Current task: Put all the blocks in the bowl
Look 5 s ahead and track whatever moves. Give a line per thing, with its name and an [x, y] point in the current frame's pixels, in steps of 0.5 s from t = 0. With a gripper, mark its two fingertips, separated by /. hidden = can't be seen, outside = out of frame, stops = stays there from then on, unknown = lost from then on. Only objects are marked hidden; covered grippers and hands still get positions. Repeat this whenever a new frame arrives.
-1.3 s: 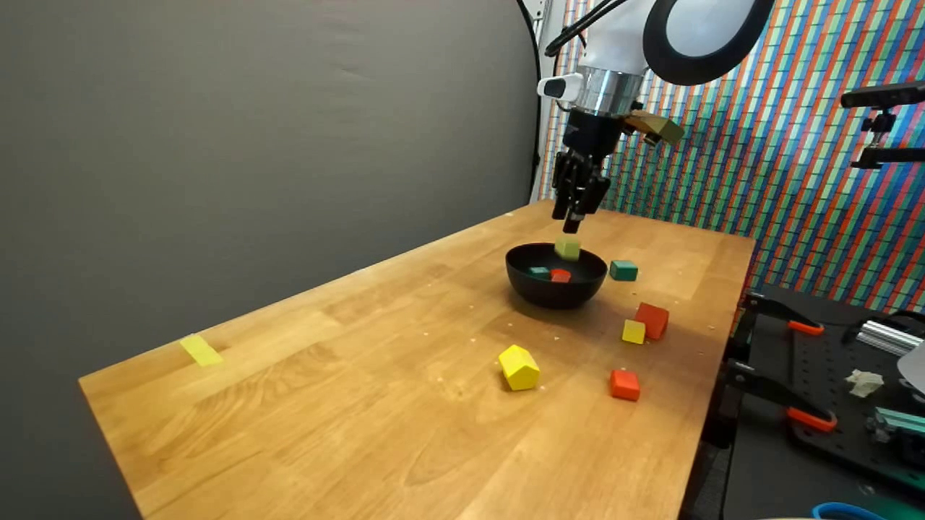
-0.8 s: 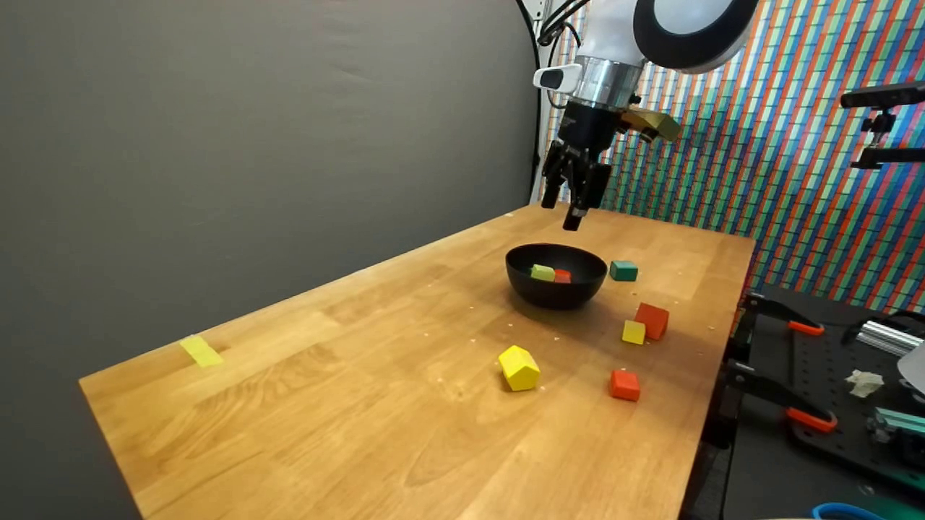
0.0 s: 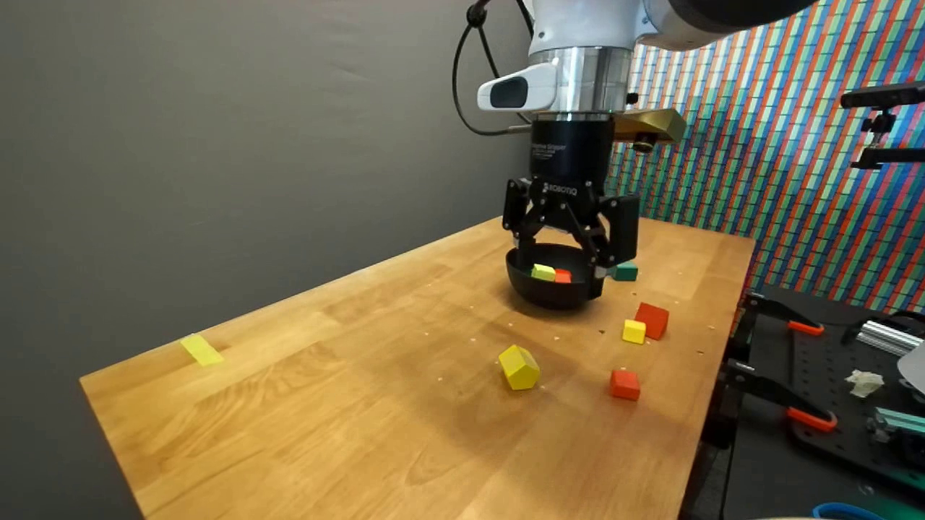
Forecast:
yellow pentagonal block: [519, 367] [519, 367] [519, 367] [519, 367] [515, 359] [518, 312] [552, 245] [562, 249] [562, 259] stops
gripper: [526, 270]/[587, 296] [495, 324]/[540, 364] [482, 352]/[509, 391] [485, 340]/[512, 390] [498, 360]/[513, 389] [503, 313]/[515, 334] [542, 229]/[552, 243] [547, 231]/[564, 254] [552, 227]/[565, 249] [535, 210]/[536, 219] [557, 206]/[551, 218]

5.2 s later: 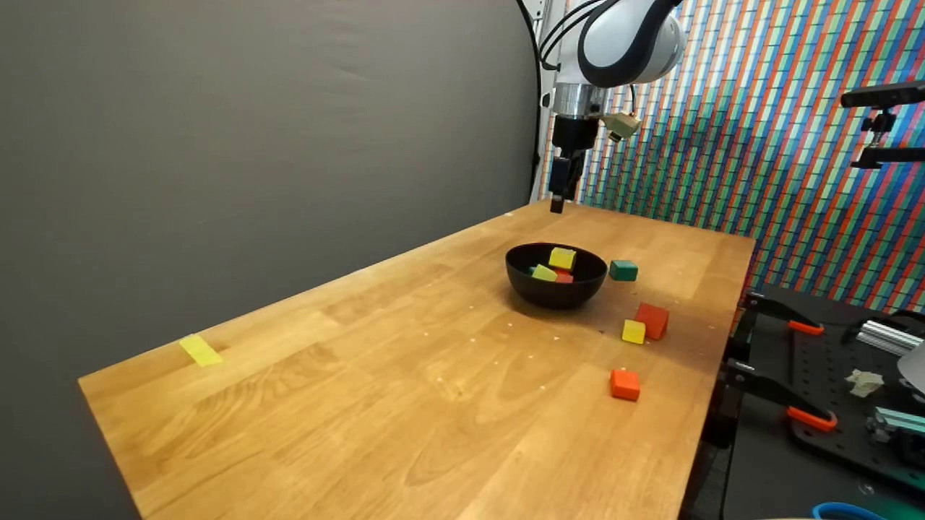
red block: hidden hidden hidden hidden hidden hidden [541, 194] [547, 228] [554, 261] stops
gripper: [568, 200]/[557, 213] [559, 212]/[542, 222] [564, 233]/[546, 247] [556, 240]/[535, 254] [551, 248]/[534, 258] [541, 234]/[531, 241] [541, 187]/[535, 197] [550, 231]/[544, 243] [564, 226]/[559, 250] [595, 256]/[604, 280] [609, 267]/[624, 297]

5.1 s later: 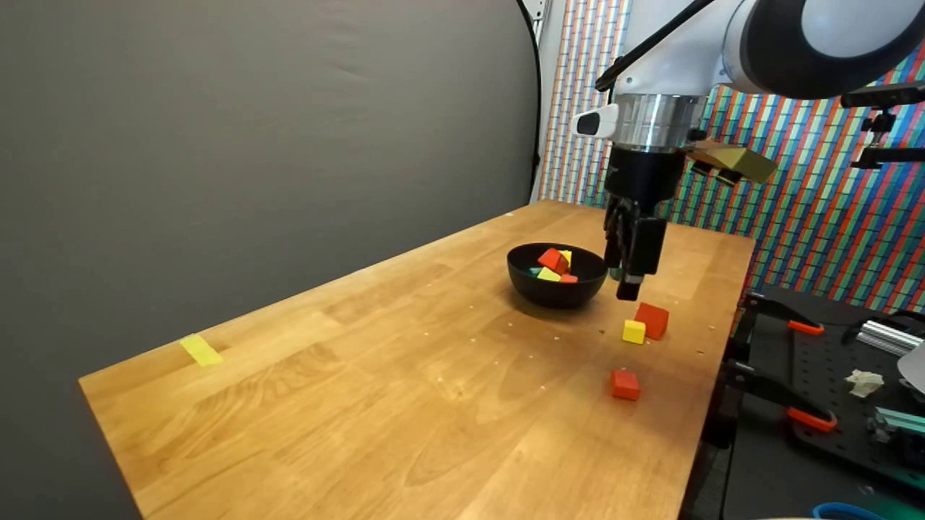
small orange-red block: [624, 384] [624, 384] [624, 384] [623, 384] [607, 371] [578, 290] [565, 231] hidden hidden hidden hidden
gripper: [609, 268]/[625, 298] [631, 325]/[656, 362] [632, 368]/[665, 415] [626, 375]/[643, 406] [610, 376]/[621, 399] [576, 274]/[583, 291] [566, 230]/[568, 244] [583, 232]/[588, 260] [630, 219]/[631, 245] [629, 258]/[625, 277] [643, 288]/[639, 309]

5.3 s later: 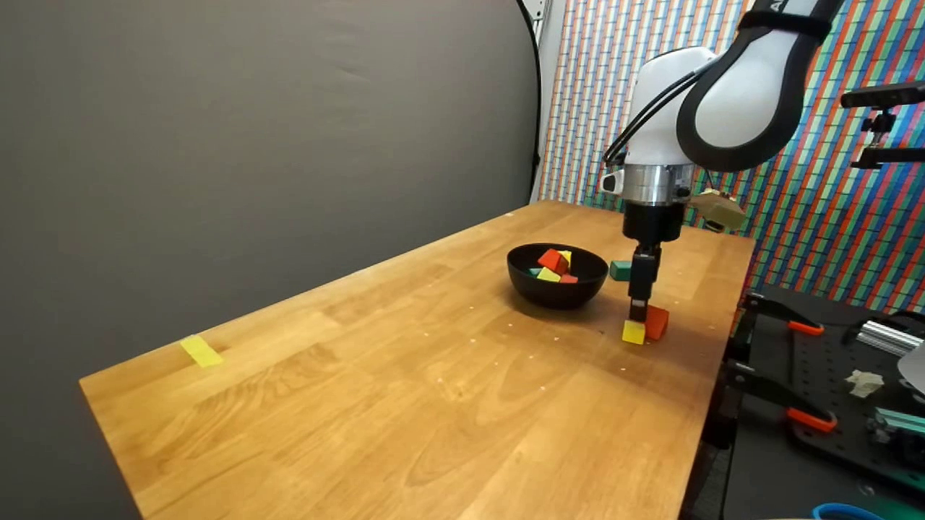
large red block: [650, 321] [652, 322] [648, 318] [628, 308] [604, 315] [597, 318] stops
gripper: [642, 296]/[637, 319] [645, 322]/[640, 344] [641, 327]/[637, 339] [618, 315]/[616, 321] [592, 307]/[590, 314] [579, 302]/[575, 311] [598, 285]/[591, 306] [612, 298]/[608, 324] [627, 328]/[626, 360] [621, 329]/[620, 364] [617, 335]/[615, 353]

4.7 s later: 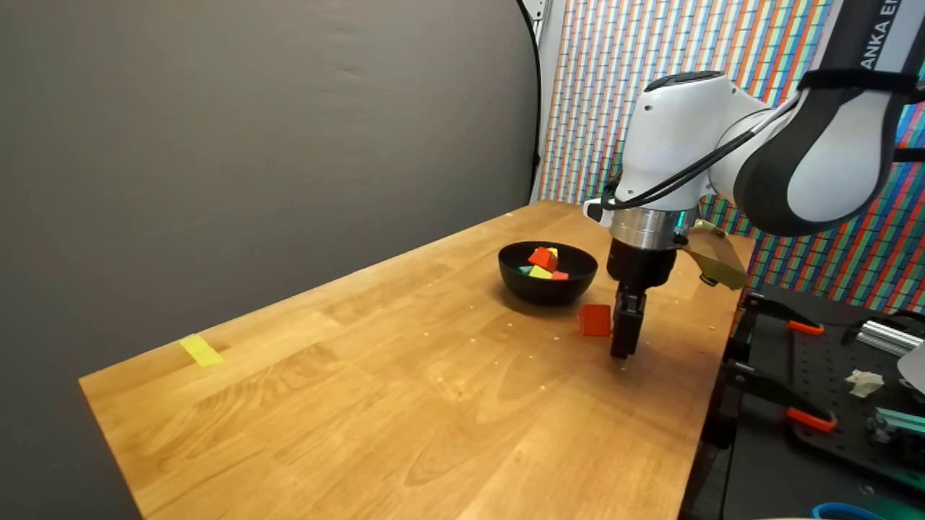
large red block: [596, 319] [585, 316] [574, 313] stops
gripper: [618, 333]/[616, 361] [616, 337]/[615, 344] [597, 294]/[597, 299] [604, 233]/[608, 250] [605, 217]/[608, 236] [627, 230]/[626, 252] [667, 230]/[654, 249] [635, 254]/[620, 272] [629, 263]/[614, 282] [625, 259]/[608, 278] [614, 267]/[606, 277]

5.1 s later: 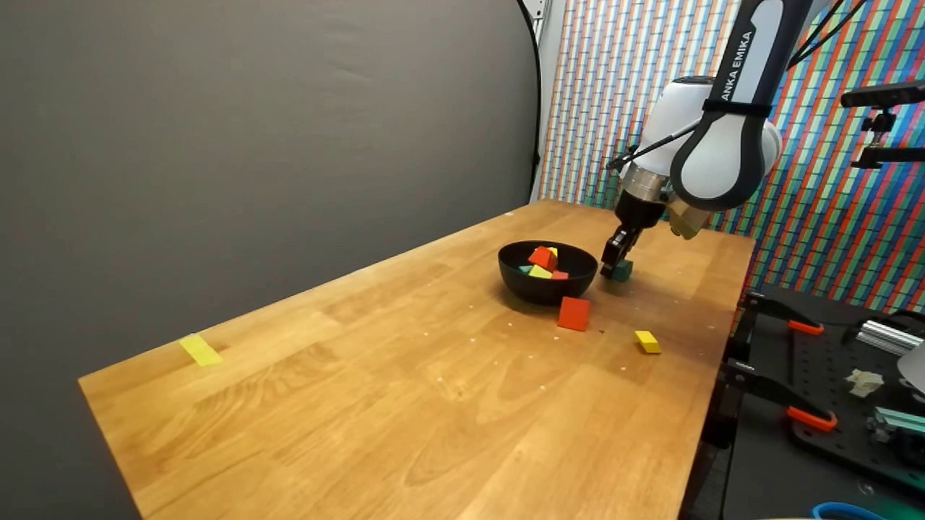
dark green block: [619, 270] [576, 241] [533, 215] [516, 259] [513, 267] stops
gripper: [613, 267]/[605, 276] [585, 229]/[579, 240] [522, 206]/[520, 220] [525, 203]/[526, 228] [589, 228]/[606, 247] [641, 257]/[661, 271] [627, 278]/[634, 300] [602, 307]/[594, 336] [601, 305]/[587, 336] [599, 308]/[579, 339] [588, 303]/[568, 330]

